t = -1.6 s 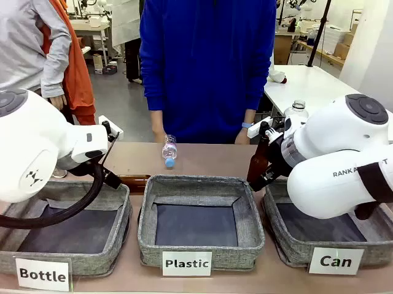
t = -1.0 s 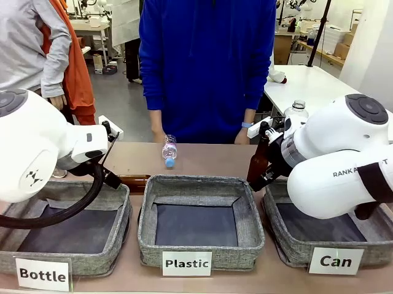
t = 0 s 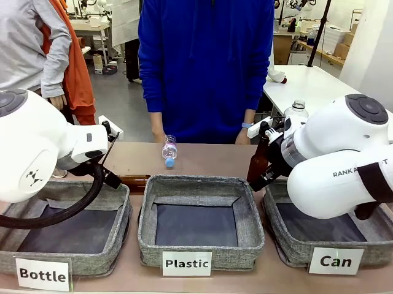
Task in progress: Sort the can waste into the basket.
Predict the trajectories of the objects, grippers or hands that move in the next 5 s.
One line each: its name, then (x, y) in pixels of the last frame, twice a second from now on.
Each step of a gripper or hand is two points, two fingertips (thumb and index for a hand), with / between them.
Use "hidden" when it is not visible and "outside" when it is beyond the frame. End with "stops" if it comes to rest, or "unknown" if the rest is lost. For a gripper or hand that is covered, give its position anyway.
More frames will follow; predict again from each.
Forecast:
large clear plastic bottle: (291, 132) (291, 132) (291, 132) (291, 132) (291, 132) (289, 131) (255, 126) (222, 137) (220, 165) (214, 195) (203, 231)
hand on the left: (166, 145)/(161, 154) (166, 145)/(161, 154) (167, 145)/(162, 154) (167, 145)/(162, 154) (166, 144)/(160, 153) (165, 143)/(160, 152) (165, 142)/(159, 151) (164, 141)/(158, 150) (164, 141)/(159, 150) (169, 141)/(164, 151) (176, 142)/(171, 152)
hand on the right: (235, 146)/(241, 154) (236, 145)/(242, 154) (238, 145)/(244, 153) (241, 144)/(248, 151) (261, 135)/(279, 137) (280, 123)/(309, 124) (257, 121)/(263, 135) (234, 130)/(225, 154) (231, 153)/(221, 177) (232, 153)/(222, 176) (235, 132)/(228, 153)
robot's left gripper: (118, 187)/(96, 172) (109, 166)/(85, 158) (26, 136)/(21, 150) outside outside outside (27, 135)/(6, 152) (61, 132)/(35, 140) (60, 130)/(33, 138) (79, 143)/(55, 149) (83, 154)/(59, 158)
robot's right gripper: (271, 172)/(251, 187) (302, 163)/(276, 167) outside/(388, 125) outside outside outside stops

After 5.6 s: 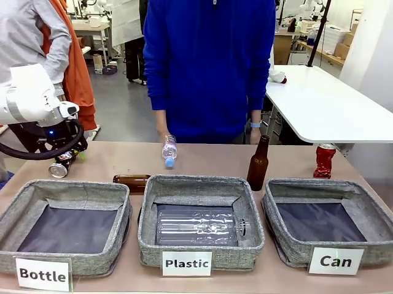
crushed black and green can: (64, 160) (64, 155) (55, 145) (18, 135) (7, 147) (38, 126) (165, 136) (314, 156) (368, 172) (357, 187) (349, 189)
brown glass bottle: (259, 165) (259, 165) (259, 165) (258, 163) (251, 149) (226, 123) (180, 141) (130, 169) (99, 197) (82, 225) (73, 227)
hand on the left: (171, 142)/(166, 151) (163, 144)/(158, 153) (162, 144)/(156, 153) (168, 143)/(163, 152) (189, 139)/(184, 147) (214, 117)/(217, 132) (184, 134)/(177, 149) (141, 162)/(119, 174) (112, 189)/(85, 202) (94, 216)/(66, 230) outside
hand on the right: (251, 145)/(255, 153) (236, 144)/(242, 152) (235, 144)/(246, 153) (248, 148)/(270, 167) (243, 145)/(250, 158) (224, 116)/(221, 140) (231, 123)/(229, 143) (245, 139)/(247, 150) outside outside outside
robot's left gripper: (77, 163)/(66, 164) (72, 163)/(70, 164) (71, 148)/(61, 149) (31, 152)/(27, 151) (23, 164)/(20, 162) (47, 144)/(44, 141) (168, 117)/(163, 110) (375, 157)/(368, 142) outside (372, 199)/(368, 185) (367, 205)/(364, 191)

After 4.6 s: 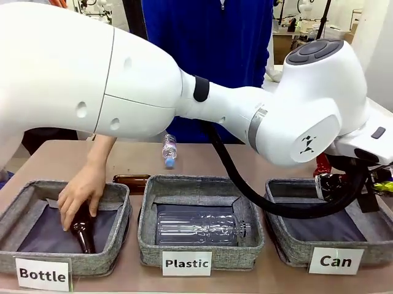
crushed black and green can: (356, 187) (347, 190) (346, 212) (353, 222) stops
brown glass bottle: (82, 225) (70, 227) (59, 229) (59, 229) (70, 227) (78, 225) (74, 227) stops
brown glass bottle: (140, 184) (140, 184) (140, 184) (140, 184) (140, 184) (140, 184) (140, 184) (140, 184) (140, 183) (148, 146) (154, 128)
hand on the left: (94, 216)/(66, 230) outside outside (152, 145)/(147, 154) (156, 145)/(150, 154) (158, 145)/(153, 154) (166, 142)/(160, 151) (155, 162)/(149, 176) (148, 173)/(142, 190) (157, 137)/(151, 158) (147, 122)/(154, 141)
hand on the right: outside outside outside (231, 146)/(235, 154) (233, 146)/(238, 155) (235, 146)/(240, 154) (238, 146)/(243, 155) (242, 146)/(247, 154) stops
robot's left gripper: (370, 201)/(365, 187) (363, 206)/(360, 192) (356, 209)/(348, 177) (357, 201)/(347, 170) (292, 170)/(278, 146) (162, 135)/(152, 133) (43, 140)/(46, 163) (33, 142)/(37, 168) stops
robot's right gripper: outside outside outside outside outside (382, 172)/(389, 139) (356, 172)/(359, 134) (355, 173)/(358, 135) (355, 173)/(358, 135) (355, 172)/(355, 136) (376, 145)/(354, 134)

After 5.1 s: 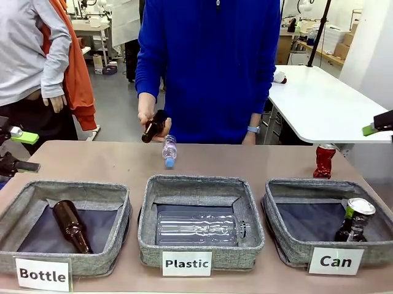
small plastic bottle with blue cap: (170, 151) (170, 151) (170, 151) (170, 151) (170, 151) (170, 151) (170, 151) (170, 151) (170, 151) (170, 151) (181, 140)
brown glass bottle: (155, 126) (123, 175) (103, 208) (101, 216) (99, 221) stops
hand on the left: (144, 121)/(155, 138) (128, 163)/(116, 179) (119, 181)/(96, 196) (120, 164)/(107, 176) (130, 151)/(122, 162) (150, 146)/(144, 156) (157, 145)/(151, 154) (159, 143)/(154, 152) (176, 129)/(173, 137) (180, 140)/(173, 146) (181, 130)/(175, 157)
hand on the right: (243, 146)/(247, 155) (244, 145)/(249, 153) (243, 144)/(248, 153) (240, 144)/(245, 153) (236, 145)/(242, 153) (232, 145)/(237, 154) (231, 146)/(236, 154) (233, 146)/(238, 155) (236, 146)/(241, 155) (239, 146)/(244, 155) (242, 146)/(247, 155)
robot's left gripper: (36, 141)/(39, 167) (34, 141)/(37, 166) outside outside outside (7, 146)/(24, 171) (81, 185)/(86, 205) (72, 176)/(79, 197) stops
robot's right gripper: (388, 142)/(362, 133) (385, 144)/(359, 136) (387, 146)/(374, 148) (357, 158)/(353, 159) (357, 157)/(353, 158) (347, 165)/(343, 167) (341, 162)/(337, 166) (337, 163)/(333, 167) (330, 162)/(326, 166) (322, 164)/(319, 168) (317, 163)/(315, 167)

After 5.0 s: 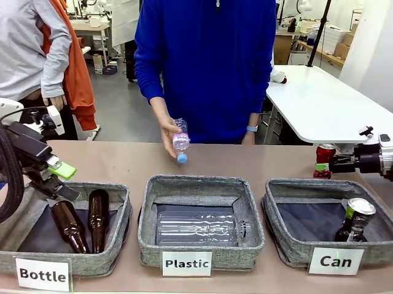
crushed red can: (324, 161) (322, 162) (326, 155) (335, 168) (334, 184) (319, 205) (317, 216) (316, 227) (315, 231) stops
small plastic bottle with blue cap: (181, 140) (185, 159) (195, 205) (201, 207) stops
hand on the left: (181, 130)/(175, 157) (189, 149)/(168, 178) (191, 146)/(171, 180) (189, 143)/(179, 159) (180, 142)/(175, 149) (158, 144)/(153, 154) (167, 145)/(162, 155) (176, 146)/(170, 155) (181, 147)/(176, 156) stops
hand on the right: (242, 146)/(247, 155) (243, 146)/(247, 155) (243, 146)/(247, 154) (237, 146)/(242, 154) (234, 146)/(239, 154) (234, 146)/(239, 154) (240, 146)/(245, 155) (246, 147)/(251, 156) (252, 148)/(256, 157) stops
robot's right gripper: (317, 163)/(315, 167) (315, 164)/(314, 166) (318, 154)/(318, 156) (333, 147)/(336, 150) (324, 188)/(330, 194) (323, 183)/(338, 202) (323, 182)/(340, 202) (322, 172)/(337, 185) (317, 141)/(324, 124) stops

